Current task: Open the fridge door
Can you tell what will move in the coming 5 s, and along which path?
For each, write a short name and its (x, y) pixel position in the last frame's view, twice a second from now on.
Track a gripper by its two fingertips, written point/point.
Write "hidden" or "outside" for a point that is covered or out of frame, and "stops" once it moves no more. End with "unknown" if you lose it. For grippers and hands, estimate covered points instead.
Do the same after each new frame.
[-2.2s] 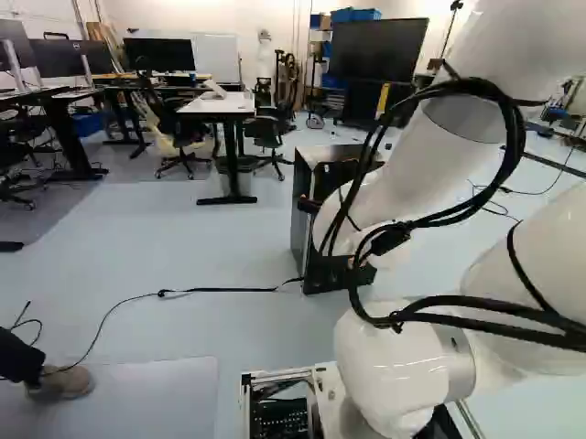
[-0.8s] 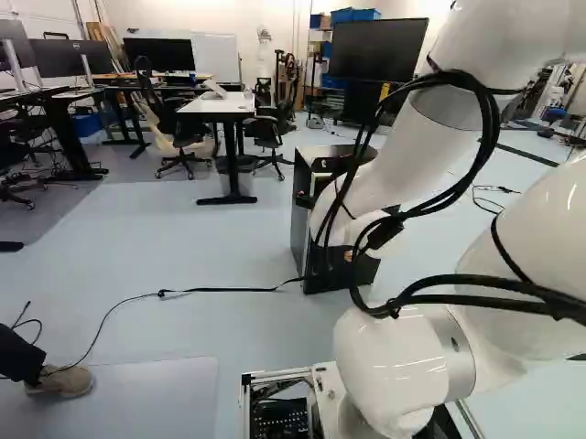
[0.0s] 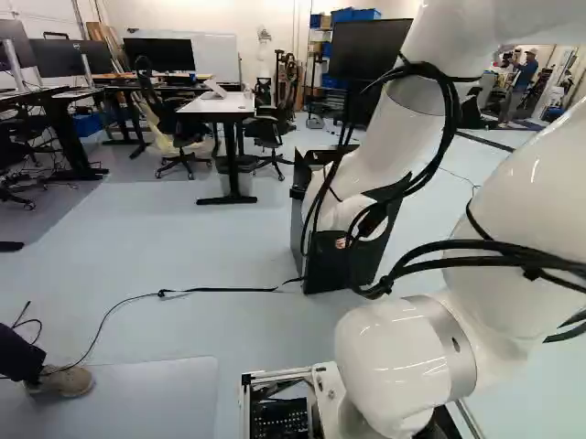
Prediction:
robot gripper: (296, 187)/(358, 189) (293, 182)/(353, 186) (293, 178)/(349, 184) (295, 173)/(345, 182) (296, 170)/(339, 182) (298, 169)/(335, 186) (302, 170)/(331, 192) (304, 172)/(328, 200) (306, 176)/(328, 209) (307, 177)/(326, 212) (307, 176)/(323, 210)

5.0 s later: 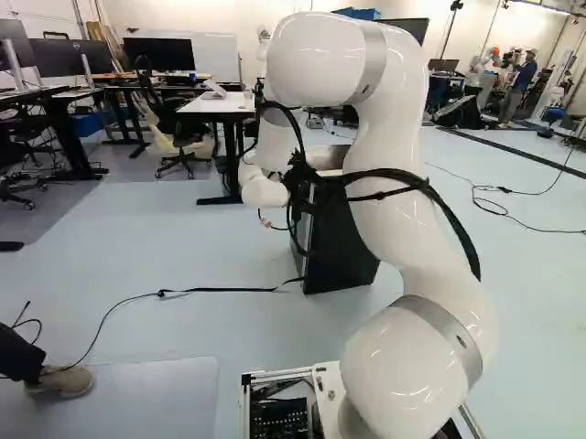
black mini fridge door: (352, 232) (352, 232) (352, 232) (352, 232) (353, 234) (354, 236) (356, 240) (360, 244) (363, 249) stops
robot gripper: (307, 176)/(323, 210) (309, 176)/(324, 208) (312, 178)/(328, 208) (316, 181)/(332, 208) (320, 183)/(337, 211) (324, 187)/(342, 215) (328, 194)/(348, 224) (335, 205)/(357, 235) (342, 215)/(366, 246) (342, 219)/(366, 251) (336, 215)/(360, 245)

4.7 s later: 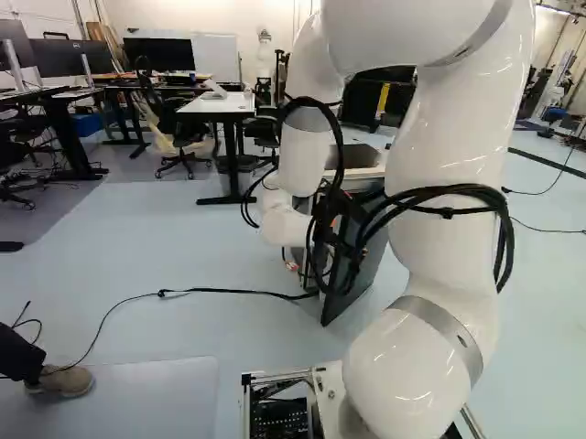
black mini fridge door: (364, 251) (363, 250) (362, 248) (362, 247) (367, 250) (376, 255) (386, 260) (399, 263) (410, 263) (418, 263) (422, 262)
black strap with cord: (232, 291) (232, 291) (232, 291) (232, 291) (235, 296) (240, 305) (246, 314) (254, 320) (261, 327) (266, 332) (268, 334)
robot gripper: (342, 220)/(365, 252) (332, 211)/(357, 240) (334, 205)/(358, 234) (338, 201)/(362, 231) (347, 204)/(371, 234) (360, 211)/(382, 242) (374, 218)/(394, 250) (388, 223)/(406, 257) (399, 227)/(417, 262) (406, 226)/(422, 261) (408, 219)/(419, 252)

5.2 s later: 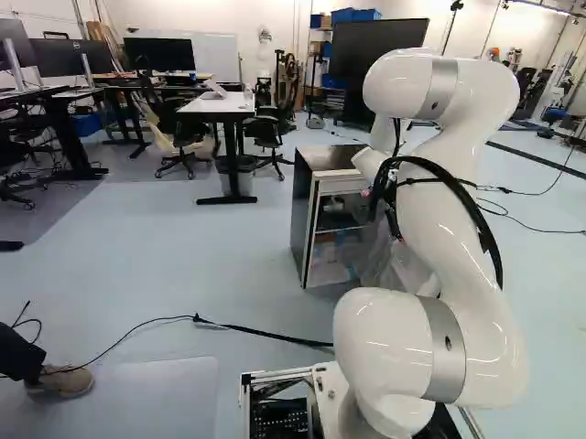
black mini fridge door: (424, 262) (432, 259) (439, 255) stops
black strap with cord: (269, 335) (278, 343) (290, 352) stops
robot gripper: (408, 216)/(418, 248) (422, 209)/(434, 239) (430, 205)/(443, 233) (421, 208)/(435, 236) (413, 209)/(430, 237) (414, 208)/(434, 234) (418, 204)/(440, 230) (423, 199)/(449, 224) (427, 196)/(456, 222) (430, 196)/(461, 222) (432, 197)/(464, 223)

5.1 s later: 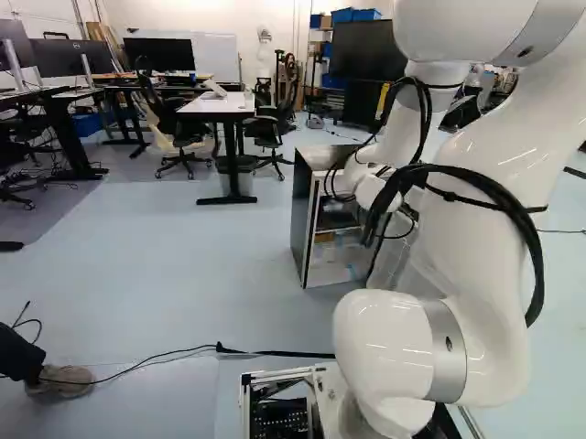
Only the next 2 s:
robot gripper: (432, 197)/(464, 223) (413, 188)/(453, 211) (389, 178)/(439, 196) (355, 184)/(412, 193) (322, 189)/(384, 191)

